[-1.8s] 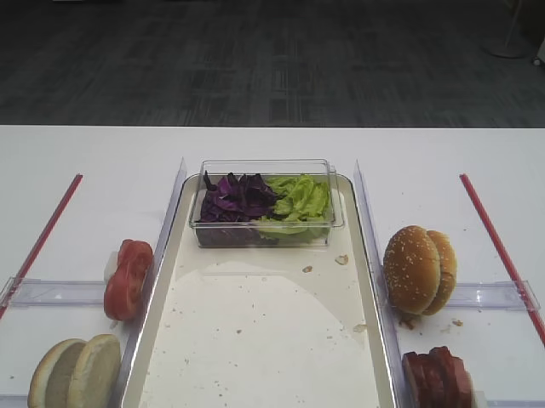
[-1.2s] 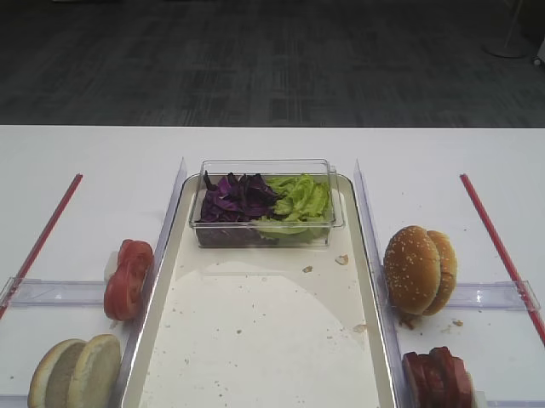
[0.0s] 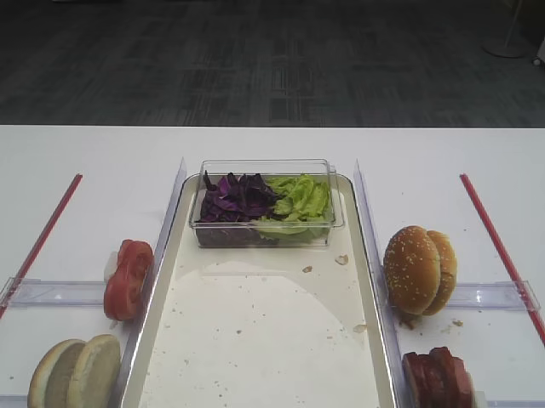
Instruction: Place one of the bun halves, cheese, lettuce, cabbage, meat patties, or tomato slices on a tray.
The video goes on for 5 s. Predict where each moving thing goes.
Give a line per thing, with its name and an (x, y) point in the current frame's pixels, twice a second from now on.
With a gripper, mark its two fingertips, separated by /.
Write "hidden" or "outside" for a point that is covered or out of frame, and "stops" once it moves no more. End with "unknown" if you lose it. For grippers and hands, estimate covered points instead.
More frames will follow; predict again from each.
robot's left gripper: outside outside outside outside outside outside outside outside outside outside outside/(6, 382)

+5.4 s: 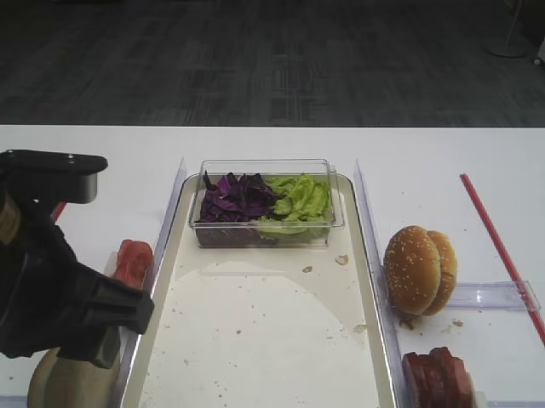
plain pale bun half: (94, 376) (94, 376) (94, 376) (94, 376) (93, 376) (92, 376) (91, 375) (89, 372) (87, 341) (149, 328) (210, 316)
robot's left gripper: (33, 345)/(90, 351) (55, 350)/(112, 352) (66, 357)/(121, 358) (64, 385)/(114, 386) (72, 392)/(119, 393) (82, 391)/(111, 393) (85, 387)/(93, 388) (84, 380)/(90, 380) (80, 329)/(86, 330) (119, 326)/(124, 326) (204, 314)/(209, 314)

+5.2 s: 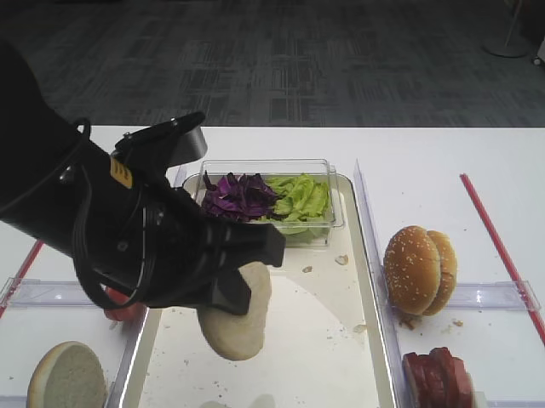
plain pale bun half: (235, 311) (280, 277) (286, 285) (277, 282) (254, 272) (255, 296) (255, 308) (258, 320) (267, 329) (274, 334) (276, 335)
robot's left gripper: (234, 303)/(239, 303) (283, 274)/(287, 273) (289, 286)/(293, 285) (285, 287)/(288, 286) (259, 275)/(263, 274) (262, 299)/(265, 298) (260, 313)/(264, 312) (257, 318)/(269, 313) (253, 321)/(274, 312) (245, 307)/(266, 297) (236, 305)/(257, 295)

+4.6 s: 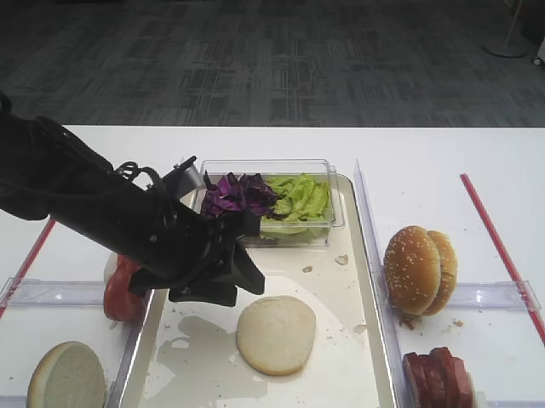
robot's left gripper: (242, 300)/(262, 289) (236, 305)/(256, 295) (237, 274)/(258, 264) (239, 259)/(259, 248) (239, 232)/(260, 219) (225, 235)/(247, 224) (179, 259)/(203, 254) (110, 279)/(137, 279) (73, 265)/(103, 267) (15, 252)/(46, 253) outside

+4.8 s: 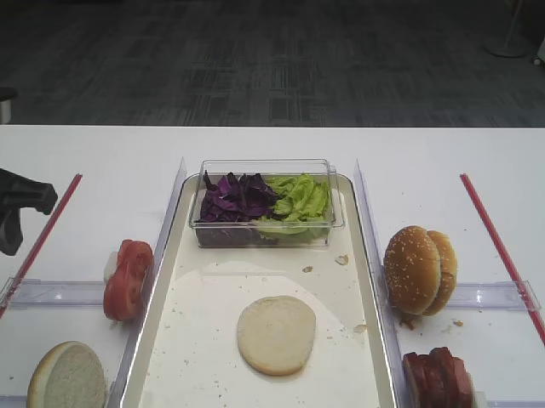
robot's left gripper: outside/(4, 248) outside outside outside outside outside outside stops

